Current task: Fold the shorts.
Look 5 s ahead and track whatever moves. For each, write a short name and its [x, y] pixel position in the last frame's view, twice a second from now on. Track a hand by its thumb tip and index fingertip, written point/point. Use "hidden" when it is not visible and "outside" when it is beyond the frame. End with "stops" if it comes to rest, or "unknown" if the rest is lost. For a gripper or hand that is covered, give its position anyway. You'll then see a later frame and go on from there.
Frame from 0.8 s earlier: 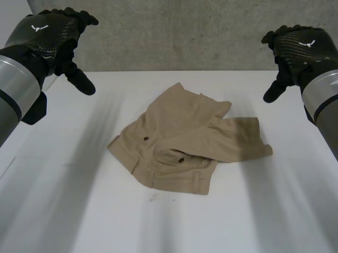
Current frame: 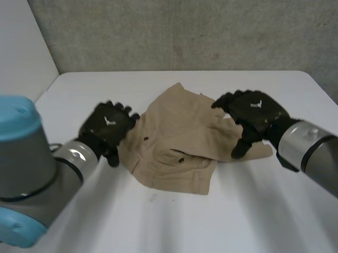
khaki shorts: [184, 140] [158, 128] [131, 116] [133, 122] [160, 143] [167, 143] [189, 138] [212, 133] [213, 134] [213, 134] [208, 126]
left robot hand: [114, 163]/[138, 116] outside outside outside [177, 121]/[189, 83] [118, 150]/[128, 95] [109, 156]/[118, 102] [100, 162]/[109, 110] [106, 168]/[116, 115] [119, 175]/[132, 124] [126, 171]/[137, 121]
right robot hand: [236, 155]/[213, 106] [238, 165]/[216, 117] [241, 174]/[219, 128] [250, 176]/[231, 130] [247, 167]/[229, 123] [225, 169]/[204, 127] [224, 182]/[204, 139] [222, 195]/[205, 151] [231, 172]/[218, 146] [232, 196]/[219, 161] [236, 148]/[224, 123]

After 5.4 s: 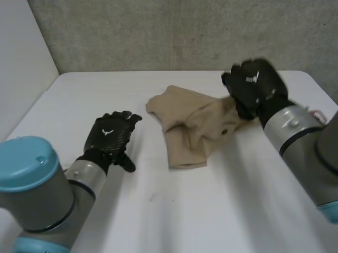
khaki shorts: [205, 119] [212, 128] [189, 116] [186, 96] [164, 92] [174, 140] [173, 139] [174, 139] [165, 128] [172, 135] [182, 149]
left robot hand: [132, 169]/[140, 118] [173, 154]/[165, 116] [136, 92]/[138, 76] [138, 62]/[140, 45] [140, 103]/[146, 84] [125, 172]/[136, 130] [109, 184]/[115, 155] [118, 186]/[122, 159] [107, 151]/[110, 134] [120, 128]/[125, 115] [142, 111]/[147, 100]
right robot hand: [240, 110]/[228, 93] [230, 101]/[217, 80] [259, 101]/[247, 82] [243, 62]/[236, 45] [236, 103]/[225, 86] [229, 182]/[215, 166] [233, 176]/[222, 163] [233, 175]/[223, 163] [241, 144]/[230, 130] [246, 137]/[235, 122] [250, 138]/[239, 124]

